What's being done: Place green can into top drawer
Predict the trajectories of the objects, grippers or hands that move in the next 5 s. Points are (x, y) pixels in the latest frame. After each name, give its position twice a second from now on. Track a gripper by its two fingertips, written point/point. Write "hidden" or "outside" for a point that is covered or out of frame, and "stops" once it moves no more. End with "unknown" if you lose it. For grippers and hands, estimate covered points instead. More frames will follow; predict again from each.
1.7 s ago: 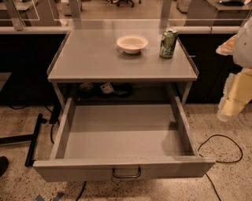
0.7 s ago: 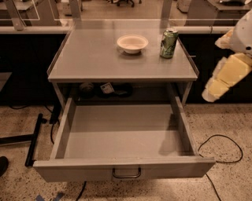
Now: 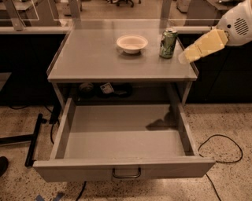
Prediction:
robot gripper with yellow fingers: (182, 59)/(205, 35) (172, 38)/(198, 24) (167, 30)/(194, 20) (165, 27)/(191, 19) (163, 24)/(187, 19) (160, 23)/(183, 21) (158, 25)/(181, 24) (156, 27)/(179, 28) (152, 29)/(179, 31) (150, 31)/(179, 34) (150, 35)/(178, 37)

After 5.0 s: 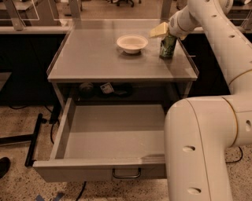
green can: (169, 44) (170, 40) (171, 37) (178, 34) (185, 33) (186, 44) (184, 62) (181, 75) (178, 79) (175, 82) (170, 96)
robot gripper with yellow fingers: (150, 35)/(178, 37) (156, 31)/(177, 32) (162, 28)/(176, 27) (169, 24)/(184, 22) (175, 21)/(189, 18) (175, 32)/(188, 26) (172, 53)/(183, 44) (169, 70)/(179, 58) (166, 75)/(175, 62) (163, 81)/(171, 66) (158, 94)/(164, 80)

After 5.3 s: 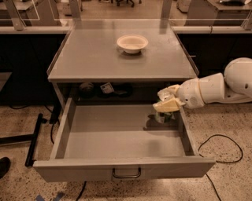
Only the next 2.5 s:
green can: (165, 108) (161, 118) (156, 125) (153, 127) stops
robot gripper with yellow fingers: (154, 106)/(159, 93) (150, 117)/(156, 104) (146, 124)/(152, 111) (144, 125)/(150, 113) (143, 127)/(150, 112) (142, 128)/(150, 112)

